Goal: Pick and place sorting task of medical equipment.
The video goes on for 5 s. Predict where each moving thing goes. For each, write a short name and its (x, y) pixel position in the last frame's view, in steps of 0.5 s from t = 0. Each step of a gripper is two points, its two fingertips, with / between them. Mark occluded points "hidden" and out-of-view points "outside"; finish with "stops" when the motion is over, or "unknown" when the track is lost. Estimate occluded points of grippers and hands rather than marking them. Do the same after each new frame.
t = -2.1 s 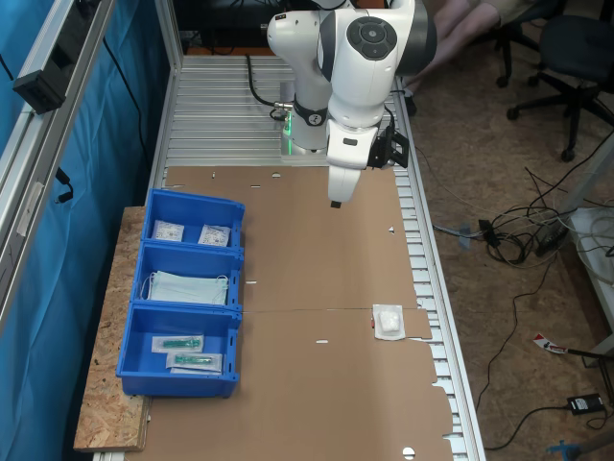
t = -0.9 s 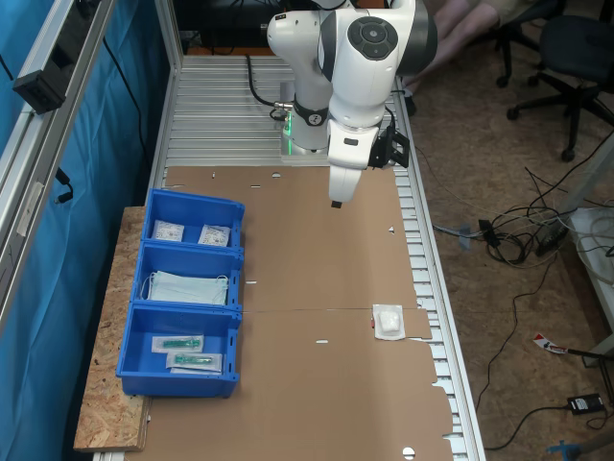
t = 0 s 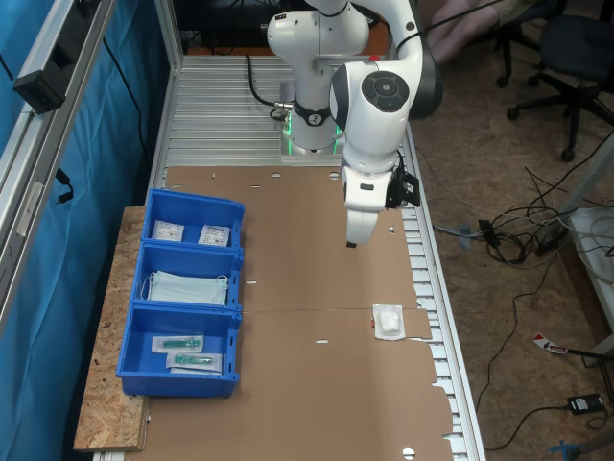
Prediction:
gripper: (350, 245)/(351, 214) (364, 268)/(363, 236) (387, 282)/(382, 250) (394, 298)/(389, 268) (399, 316)/(393, 285) (403, 332)/(397, 301) (401, 335)/(395, 304) (401, 337)/(394, 307) stops

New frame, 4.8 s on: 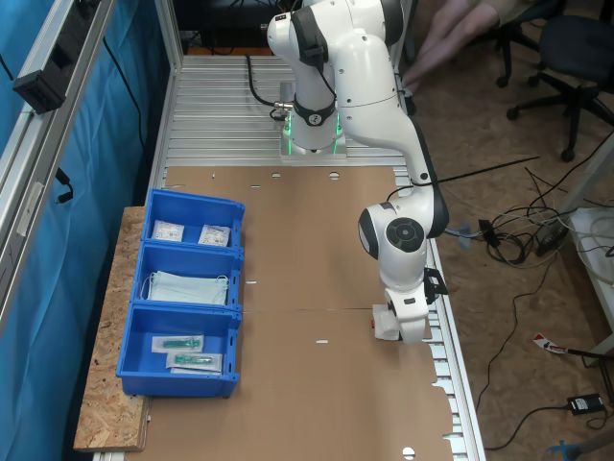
white square gauze packet: (389, 322) (389, 322) (388, 323) (388, 327) (388, 327) (387, 324) (364, 311) (297, 278) (256, 229) (254, 197) (239, 193)
gripper: (402, 340)/(391, 310) (402, 340)/(391, 310) (401, 341)/(389, 311) (398, 336)/(390, 316) (394, 327)/(394, 325) (395, 325)/(394, 322) (379, 313)/(378, 310) (301, 280)/(301, 277) (259, 228)/(260, 226) (261, 196)/(262, 194) (245, 194)/(246, 192)

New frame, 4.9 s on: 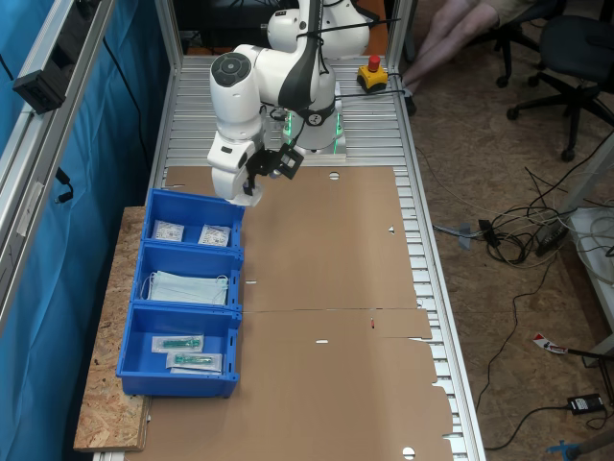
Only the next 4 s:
white square gauze packet: (244, 192) (220, 195) (210, 202) (208, 201) (207, 201) (206, 200) (206, 218) (206, 246) (206, 246)
gripper: (250, 194)/(251, 192) (222, 197)/(224, 195) (213, 203)/(215, 201) (210, 203)/(211, 201) (210, 202)/(211, 200) (210, 201)/(212, 199) (209, 200)/(211, 198) (200, 210)/(220, 188) (206, 215)/(226, 191)

